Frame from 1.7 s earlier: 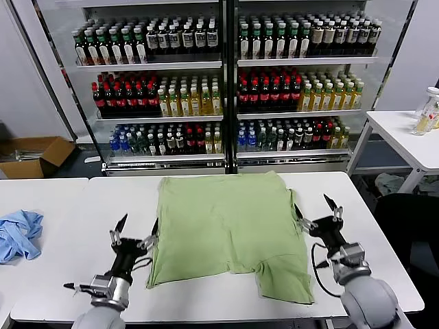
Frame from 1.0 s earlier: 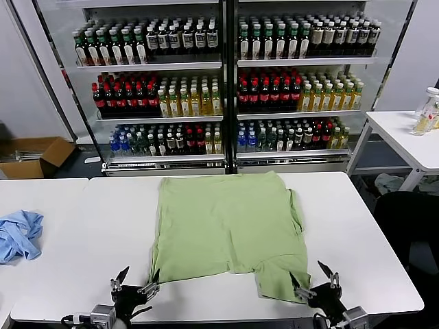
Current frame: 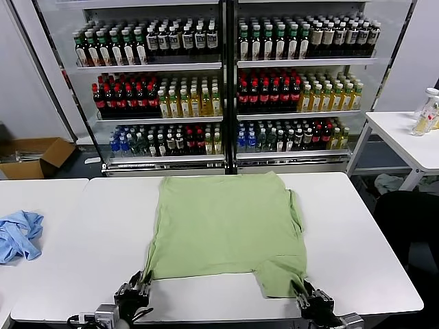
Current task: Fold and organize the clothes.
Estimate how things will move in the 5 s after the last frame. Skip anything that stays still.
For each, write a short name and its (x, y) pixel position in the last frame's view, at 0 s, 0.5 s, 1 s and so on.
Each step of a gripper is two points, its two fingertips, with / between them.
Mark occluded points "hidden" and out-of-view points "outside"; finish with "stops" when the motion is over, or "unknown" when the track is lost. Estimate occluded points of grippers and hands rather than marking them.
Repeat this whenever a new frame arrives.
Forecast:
light green polo shirt: (228, 229) (225, 234) (219, 243) (214, 240) (212, 228) (212, 224) (213, 223) (213, 223) (213, 223) (211, 234) (209, 244)
robot's left gripper: (144, 275)/(151, 276) (147, 277)/(149, 277) (129, 295)/(130, 295) (123, 268)/(125, 268) (127, 242)/(129, 242) (133, 230)/(135, 230) (122, 229)/(138, 230) (120, 247)/(144, 247) (130, 254)/(138, 254) (125, 268)/(127, 268) (109, 280)/(119, 282)
robot's right gripper: (297, 287)/(293, 288) (293, 285)/(291, 286) (290, 296)/(288, 297) (288, 262)/(286, 263) (281, 234)/(279, 234) (278, 232)/(275, 232) (290, 232)/(273, 237) (294, 245)/(273, 251) (284, 253)/(277, 254) (288, 266)/(285, 266) (295, 273)/(283, 277)

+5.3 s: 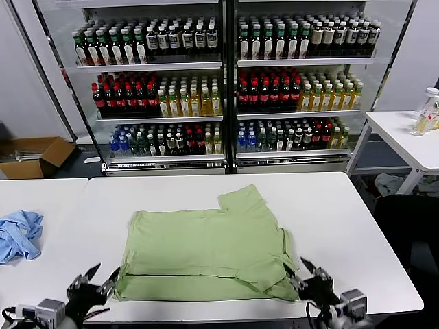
light green polo shirt: (209, 250) (209, 250) (209, 250) (209, 250) (207, 249) (204, 247) (203, 247) (203, 255) (202, 263) stops
robot's left gripper: (103, 257)/(124, 261) (112, 225)/(139, 228) (120, 208)/(143, 210) (122, 209)/(144, 211) (127, 210)/(142, 212) (136, 212)/(138, 212) (130, 209)/(131, 210) (131, 228)/(132, 229) (130, 244)/(131, 244) (124, 244)/(125, 245) (118, 236)/(131, 240)
robot's right gripper: (303, 246)/(281, 252) (284, 200)/(260, 204) (271, 181)/(249, 184) (262, 185)/(242, 188) (256, 187)/(243, 189) (252, 187)/(250, 187) (261, 183)/(259, 183) (270, 205)/(268, 206) (272, 228)/(270, 228) (276, 238)/(274, 239) (285, 241)/(271, 246)

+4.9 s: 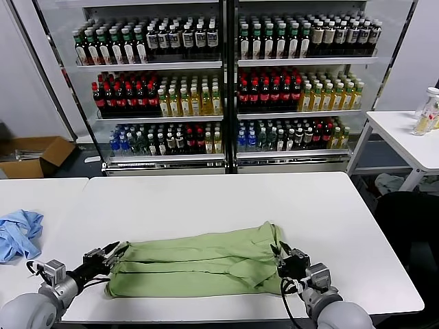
light green polo shirt: (200, 264) (200, 264) (198, 264) (185, 264) (174, 263) (165, 262) (162, 263) (163, 263) (163, 263) (164, 263) (156, 264)
robot's left gripper: (120, 240)/(130, 243) (104, 245)/(132, 246) (109, 260)/(127, 258) (119, 260)/(122, 259) (52, 241)/(54, 241) (126, 235)/(128, 234) (183, 231)/(186, 231) (148, 229)/(167, 228) (103, 252)/(132, 249) (120, 258)/(136, 256) (117, 252)/(119, 252)
robot's right gripper: (282, 243)/(271, 247) (291, 236)/(265, 246) (296, 228)/(267, 239) (298, 226)/(270, 236) (304, 222)/(275, 232) (307, 223)/(279, 233) (307, 223)/(278, 233) (305, 223)/(277, 233) (307, 223)/(279, 233) (308, 222)/(279, 232) (309, 220)/(281, 229)

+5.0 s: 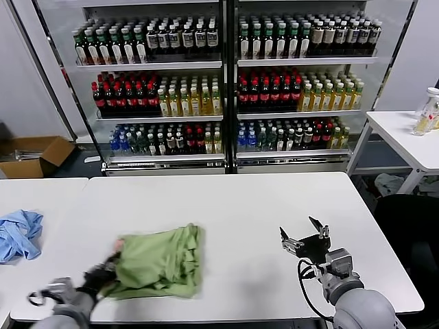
light green polo shirt: (156, 264) (65, 247) (128, 251) (160, 249) (185, 248) (185, 248) (191, 247) (207, 246) (217, 247) (223, 247) (223, 247)
robot's left gripper: (117, 252)/(119, 252) (44, 217)/(46, 216) (158, 232)/(159, 232) (206, 218)/(213, 217) (144, 213)/(169, 212) (101, 215)/(132, 214) (95, 214)/(126, 213) (101, 208)/(132, 209) (110, 200)/(142, 203) (110, 184)/(143, 192) (110, 188)/(142, 193)
robot's right gripper: (309, 220)/(281, 229) (309, 220)/(280, 229) (308, 220)/(280, 229) (305, 216)/(277, 226) (266, 225)/(240, 233) (234, 246)/(213, 251) (223, 248)/(216, 250) (252, 228)/(250, 229) (279, 223)/(268, 226) (306, 201)/(280, 209) (316, 189)/(288, 198)

